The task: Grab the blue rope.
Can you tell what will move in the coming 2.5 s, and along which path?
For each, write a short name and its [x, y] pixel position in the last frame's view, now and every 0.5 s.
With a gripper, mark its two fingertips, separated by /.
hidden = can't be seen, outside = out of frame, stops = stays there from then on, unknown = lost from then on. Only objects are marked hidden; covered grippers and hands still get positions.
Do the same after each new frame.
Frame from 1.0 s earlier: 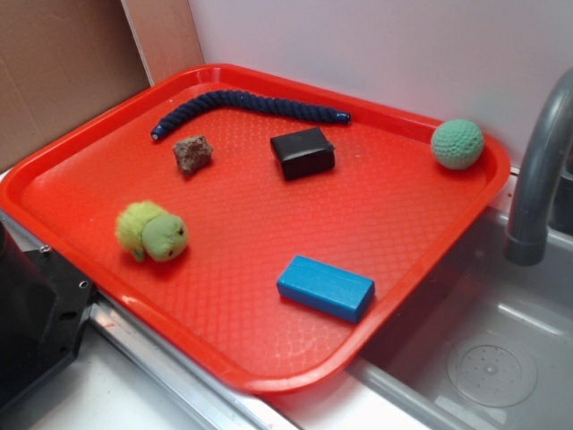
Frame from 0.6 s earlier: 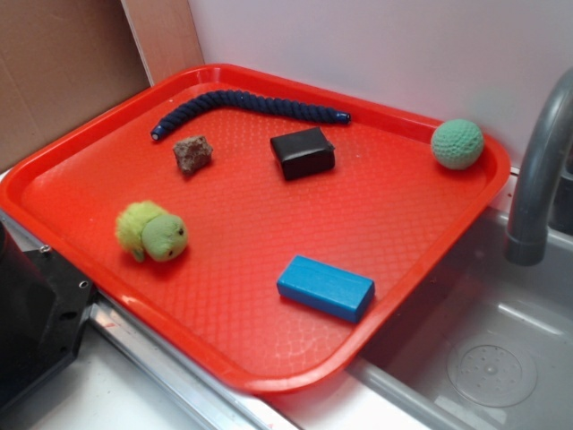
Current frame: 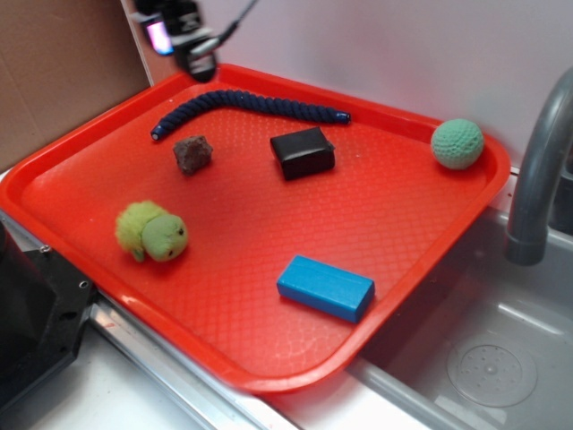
dark blue rope: [245, 105] [247, 105] [253, 106] [255, 103] [230, 73] [205, 44]
brown rock: [192, 154] [192, 154] [192, 154] [192, 157] [189, 163] [187, 168]
robot's right gripper: [177, 40]/[208, 58] [242, 60]/[256, 87] [237, 85]/[242, 113] [236, 106]/[241, 126] [217, 109]/[220, 121] [190, 32]/[197, 43]

